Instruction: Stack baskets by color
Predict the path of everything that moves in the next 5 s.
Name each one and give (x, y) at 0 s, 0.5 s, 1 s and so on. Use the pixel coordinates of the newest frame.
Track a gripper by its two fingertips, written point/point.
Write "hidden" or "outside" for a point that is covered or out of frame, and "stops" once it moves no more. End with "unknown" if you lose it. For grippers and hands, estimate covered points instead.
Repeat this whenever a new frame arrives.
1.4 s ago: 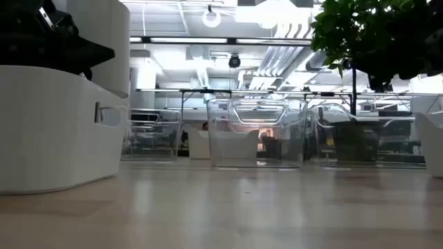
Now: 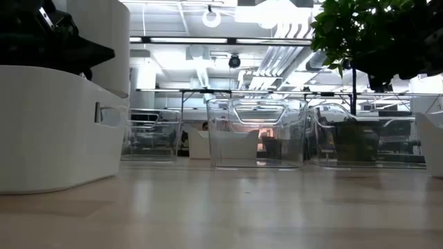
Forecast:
robot's left gripper: (114, 54)/(114, 54) (114, 54)/(114, 54) (114, 54)/(114, 54) (114, 54)/(114, 54) (114, 54)/(114, 54) (114, 54)/(114, 54) (114, 54)/(114, 54) (116, 42)/(116, 42) (116, 18)/(114, 12) (135, 8)/outside (16, 84)/outside

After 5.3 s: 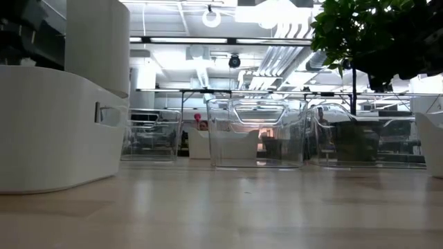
white plastic basket: (59, 129) (59, 129) (61, 129) (65, 129) (78, 130) (94, 130) stops
black slotted basket: hidden hidden hidden hidden hidden hidden hidden (245, 7) (246, 27) (248, 59) (243, 60)
robot's left gripper: outside outside outside outside (10, 64)/(10, 64) outside outside outside (246, 36)/(246, 36) (209, 66)/(209, 66) (207, 57)/(207, 57)
robot's right gripper: (351, 64)/(351, 64) (351, 64)/(351, 64) (351, 64)/(351, 64) (351, 64)/(351, 64) (351, 64)/(351, 64) (351, 64)/(351, 64) (351, 65)/(351, 65) (351, 67)/(351, 67) (351, 67)/(351, 67) (350, 65)/(350, 65) outside

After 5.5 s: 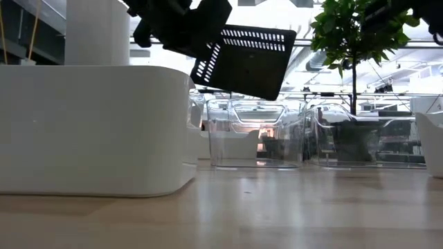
black slotted basket: (243, 61) (237, 55) (230, 49) (224, 44) (224, 42) (222, 36) (220, 30) (222, 30) (225, 30) (232, 28) (240, 25)
robot's left gripper: (208, 58)/(208, 58) (207, 58)/(207, 58) (204, 51)/(204, 51) (190, 43)/(190, 43) (190, 43)/(190, 43) (191, 42)/(191, 42) (189, 39)/(189, 39) (187, 36)/(187, 36) (190, 37)/(190, 37) (194, 40)/(194, 40) (200, 28)/(210, 25)
robot's right gripper: outside outside (291, 17)/(291, 17) (309, 37)/(309, 37) (291, 44)/(299, 48) (271, 44)/(292, 53) (262, 27)/(281, 40) (263, 24)/(282, 37) (256, 40)/(277, 49) (266, 45)/(268, 45) (273, 38)/(274, 38)

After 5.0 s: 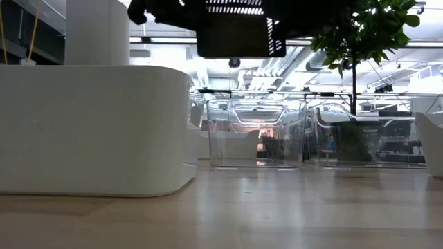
black slotted basket: (240, 25) (254, 24) hidden hidden hidden hidden hidden hidden hidden hidden hidden
robot's left gripper: (200, 28)/(210, 25) outside outside outside outside outside outside outside outside outside outside
robot's right gripper: (273, 38)/(274, 38) (284, 31)/(284, 31) outside outside outside outside outside outside outside outside (431, 86)/(406, 78)

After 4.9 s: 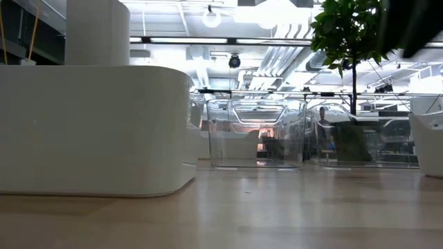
white plastic basket: (94, 130) (94, 130) (94, 130) (94, 130) (96, 131) (134, 95) (198, 48) (225, 76) (231, 100) (225, 113) (224, 124)
robot's left gripper: outside outside (151, 33)/(138, 13) (132, 116)/(121, 112) (123, 155)/(112, 160) (133, 113)/(133, 113) (198, 27)/(198, 27) (216, 72)/(216, 72) (220, 94)/(220, 94) (216, 101)/(216, 101) (218, 116)/(218, 116)
robot's right gripper: (413, 64)/(391, 59) (340, 54)/(332, 66) (310, 20)/(302, 41) (301, 30)/(296, 48) (301, 32)/(296, 49) (301, 33)/(296, 49) (302, 34)/(296, 50) (301, 34)/(296, 50) (304, 48)/(300, 63) (302, 69)/(299, 80) (300, 64)/(297, 76)

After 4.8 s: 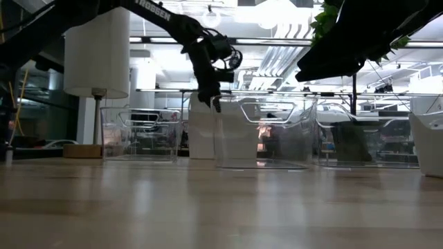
white plastic basket: (224, 122) (224, 128) (224, 132) (224, 132) (224, 132) (224, 132) (224, 132) (225, 132) stops
robot's left gripper: (217, 112)/(217, 112) (218, 116)/(218, 116) (218, 107)/(218, 111) (207, 99)/(207, 100) (210, 111)/(209, 111) (211, 110)/(209, 111) (209, 120)/(207, 125) (213, 123)/(212, 124) (212, 119)/(212, 119) (211, 111)/(211, 111) (214, 112)/(214, 112)

